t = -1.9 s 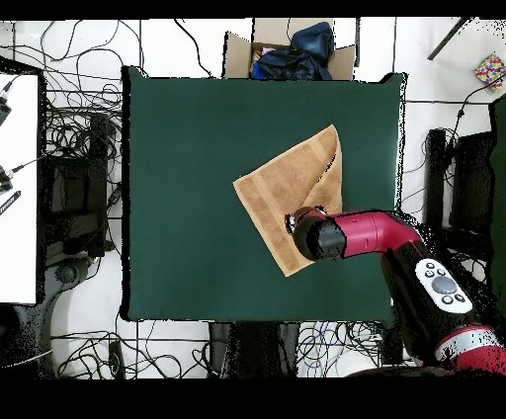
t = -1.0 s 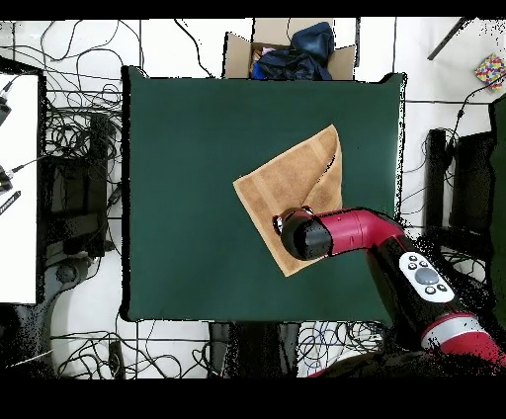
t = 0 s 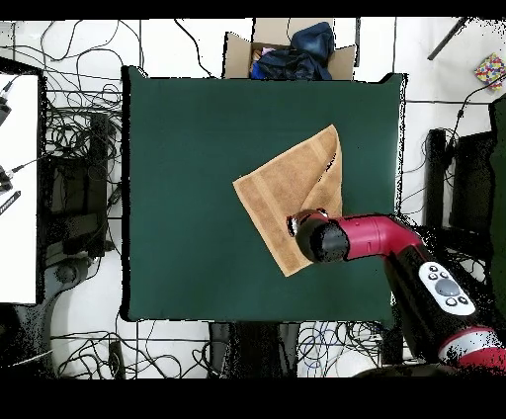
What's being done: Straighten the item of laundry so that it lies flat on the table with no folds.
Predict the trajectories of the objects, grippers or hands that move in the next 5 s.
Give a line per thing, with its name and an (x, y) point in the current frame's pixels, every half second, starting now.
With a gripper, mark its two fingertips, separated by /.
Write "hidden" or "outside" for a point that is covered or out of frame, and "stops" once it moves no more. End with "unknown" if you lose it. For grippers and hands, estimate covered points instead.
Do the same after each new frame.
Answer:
gripper: (294, 217)/(306, 213) (304, 218)/(317, 214) (301, 223)/(314, 219) (288, 226)/(301, 221) (280, 228)/(292, 223) (280, 228)/(292, 223) (281, 228)/(293, 223) (282, 225)/(294, 220) (283, 224)/(295, 219) (283, 223)/(295, 219) (287, 220)/(299, 215)

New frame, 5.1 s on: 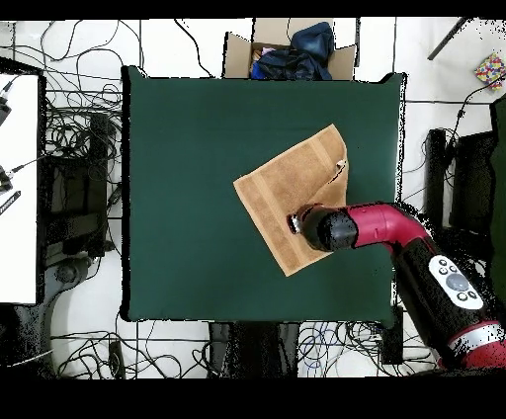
gripper: (290, 217)/(302, 212) (322, 199)/(333, 192) (348, 189)/(359, 181) (352, 183)/(364, 175) (317, 182)/(327, 172) (277, 188)/(286, 177) (279, 196)/(288, 186) (280, 200)/(289, 191) stops

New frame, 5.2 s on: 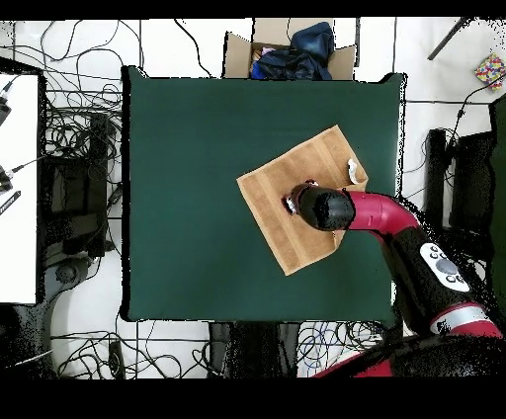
gripper: (284, 197)/(295, 189) (296, 196)/(307, 189) (303, 194)/(314, 187) (308, 191)/(319, 184) (313, 189)/(325, 181) (314, 189)/(325, 181) (294, 195)/(305, 187) (255, 205)/(264, 196) (247, 212)/(257, 204) (248, 212)/(258, 204) (255, 206)/(255, 206)

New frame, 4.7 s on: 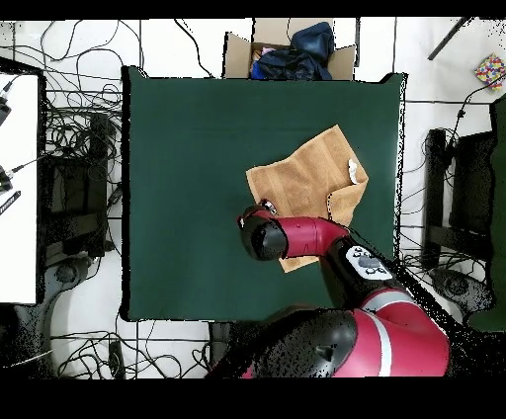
gripper: (248, 212)/(258, 204) (254, 206)/(254, 206) (254, 206)/(254, 206) (252, 207)/(252, 207) (237, 225)/(237, 225) (223, 252)/(225, 251) (222, 253)/(233, 247) (225, 250)/(237, 244) (227, 248)/(239, 242) (243, 233)/(255, 228) (250, 221)/(263, 215)

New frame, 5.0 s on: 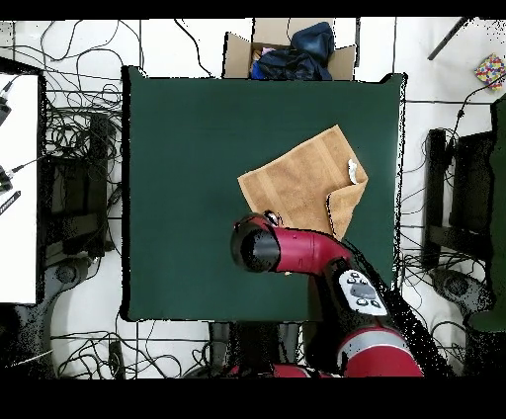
tan towel: (304, 195) (304, 195) (304, 195) (303, 196) (303, 196) (302, 197) (290, 203) (279, 213) (267, 225) (261, 231) (260, 232)
gripper: (250, 221)/(263, 215) (257, 207)/(270, 202) (259, 205)/(271, 200) (261, 203)/(265, 201) (263, 202)/(263, 202) (262, 203)/(262, 203) (253, 210)/(253, 210) (241, 229)/(241, 229) (233, 245)/(233, 245) (216, 266)/(229, 260) (216, 270)/(228, 264)

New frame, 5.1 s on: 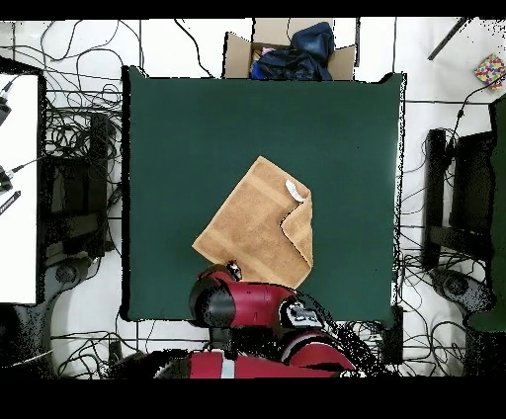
gripper: (216, 270)/(228, 264) (227, 257)/(240, 252) (241, 241)/(253, 236) (244, 238)/(257, 234) (245, 239)/(258, 234) (253, 236)/(265, 231) (261, 229)/(274, 224) (263, 225)/(276, 221) (260, 229)/(273, 224) (263, 229)/(276, 225) (284, 226)/(297, 222)

